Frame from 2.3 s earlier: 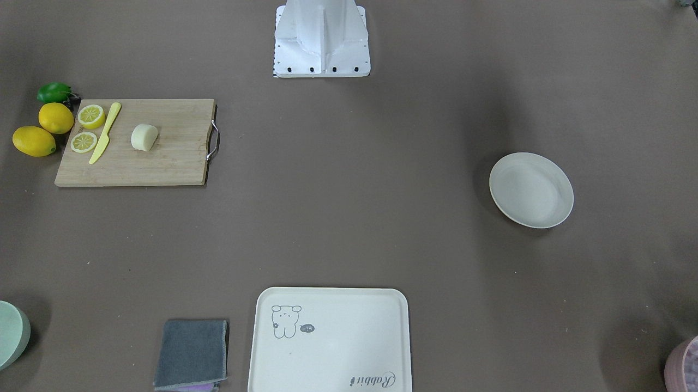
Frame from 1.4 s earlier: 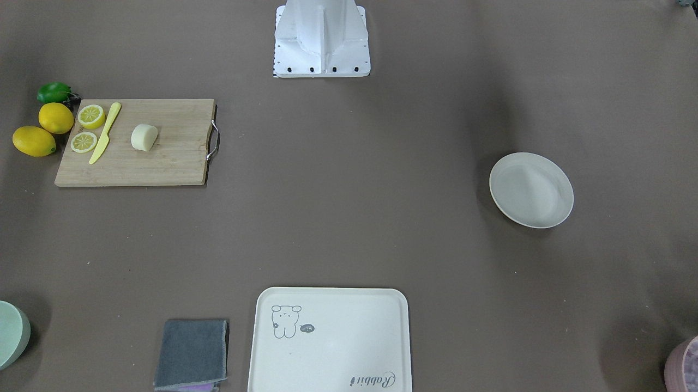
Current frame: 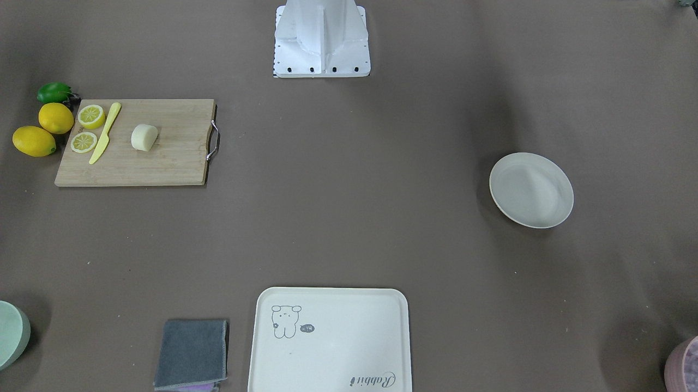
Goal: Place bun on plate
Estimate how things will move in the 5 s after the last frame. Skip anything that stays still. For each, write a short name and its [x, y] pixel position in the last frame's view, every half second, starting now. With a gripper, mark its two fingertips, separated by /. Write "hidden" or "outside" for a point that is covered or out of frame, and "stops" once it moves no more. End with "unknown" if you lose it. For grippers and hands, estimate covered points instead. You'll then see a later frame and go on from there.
round cream plate: [531, 191] [531, 191] [531, 191] [531, 191] [531, 190] [528, 188] [511, 188] [454, 193] [406, 192] [373, 183] [340, 173]
robot's left gripper: outside outside/[674, 153] [651, 183]/[620, 173] [600, 191]/[570, 181] [585, 196]/[558, 186] [570, 195]/[559, 191] [558, 195]/[557, 195] [519, 203]/[518, 203] [428, 194]/[427, 193] [379, 180]/[378, 180] [363, 171]/[361, 171]
robot's right gripper: outside outside [34, 151]/outside [50, 153]/[8, 162] stops

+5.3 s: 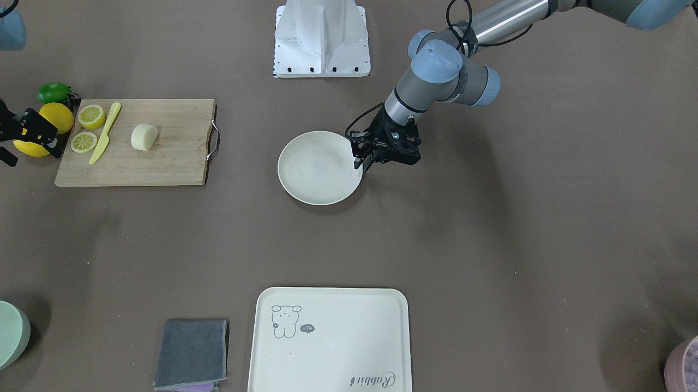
white steamed bun: [144, 137] [144, 137] [144, 137] [144, 137] [144, 137] [144, 137] [144, 137] [152, 139] [190, 145] [231, 151] [272, 156]
robot's left gripper: [360, 169]/[356, 168] [427, 186]/[393, 180] [588, 205]/[545, 201] outside/[687, 180] outside stops
robot's right gripper: [59, 155]/[18, 163] [107, 160]/[68, 166] [147, 159]/[108, 158] [144, 149]/[106, 146] [140, 136]/[103, 132] [159, 139]/[123, 136] [164, 140]/[131, 137] [157, 139]/[148, 139] [187, 145]/[182, 145] [260, 153]/[256, 153] [325, 160]/[319, 159]

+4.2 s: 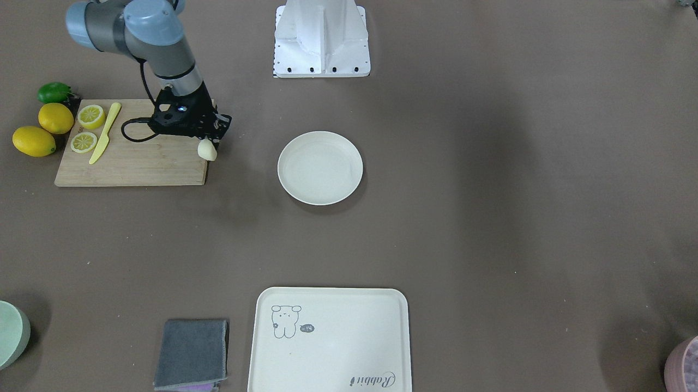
white steamed bun: [207, 148] [249, 153] [290, 158] [320, 162] stops
robot's right gripper: [217, 149]/[212, 149] [294, 157]/[290, 156] [336, 160]/[318, 158] [346, 156]/[310, 153] [329, 166]/[289, 162] [256, 184]/[210, 182] [140, 185]/[87, 189] outside outside outside outside

